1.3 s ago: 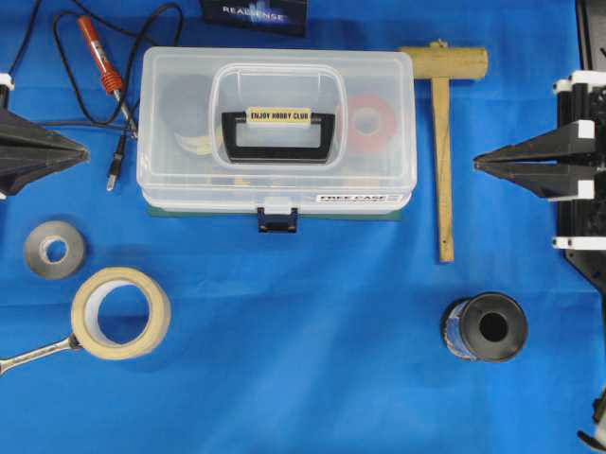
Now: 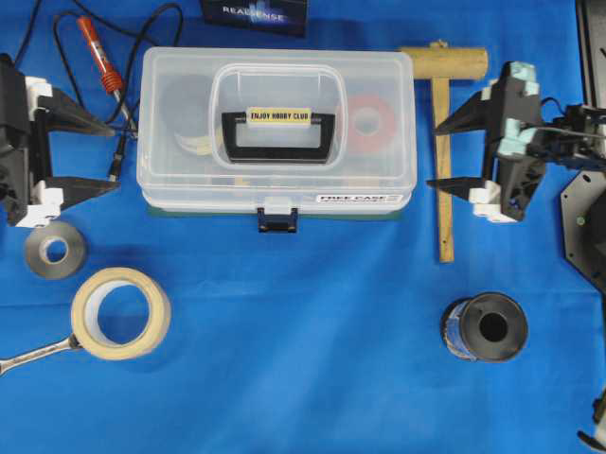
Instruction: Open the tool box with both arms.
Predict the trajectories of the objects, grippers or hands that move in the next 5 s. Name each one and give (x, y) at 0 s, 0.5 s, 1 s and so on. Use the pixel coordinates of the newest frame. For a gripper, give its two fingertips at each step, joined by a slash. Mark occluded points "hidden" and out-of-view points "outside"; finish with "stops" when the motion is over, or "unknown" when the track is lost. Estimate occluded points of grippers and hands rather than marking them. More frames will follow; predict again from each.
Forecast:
clear plastic toolbox lid: (276, 124) (276, 124) (276, 122) (276, 112) (274, 87) (272, 56) (273, 28) stops
robot's left gripper: (118, 123)/(125, 189) (141, 119)/(149, 184) (141, 113)/(150, 179) (128, 85)/(141, 153) (106, 39)/(127, 108) outside/(118, 54) outside/(118, 3) outside outside outside outside
robot's right gripper: (427, 188)/(440, 127) (406, 182)/(419, 122) (405, 179)/(418, 117) (411, 159)/(426, 95) (416, 123)/(437, 59) (417, 68)/(448, 7) (421, 11)/outside outside outside outside outside

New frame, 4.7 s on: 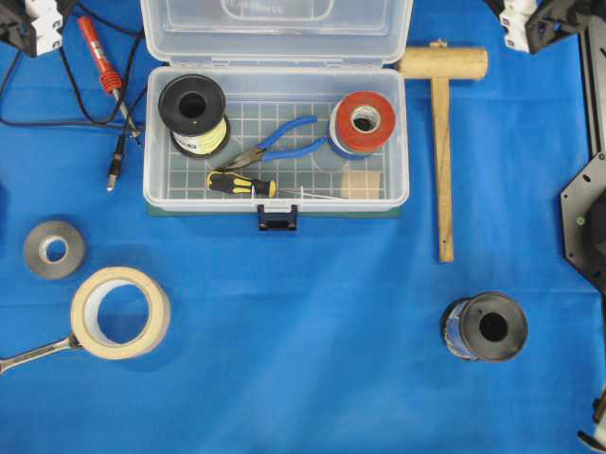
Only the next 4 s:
robot's left gripper: outside outside/(122, 40) (104, 89)/(112, 163) (91, 124)/(92, 197) (65, 131)/(64, 204) stops
robot's right gripper: outside (437, 60)/(472, 6) (421, 181)/(431, 113) (467, 197)/(475, 130) (476, 204)/(483, 139) stops

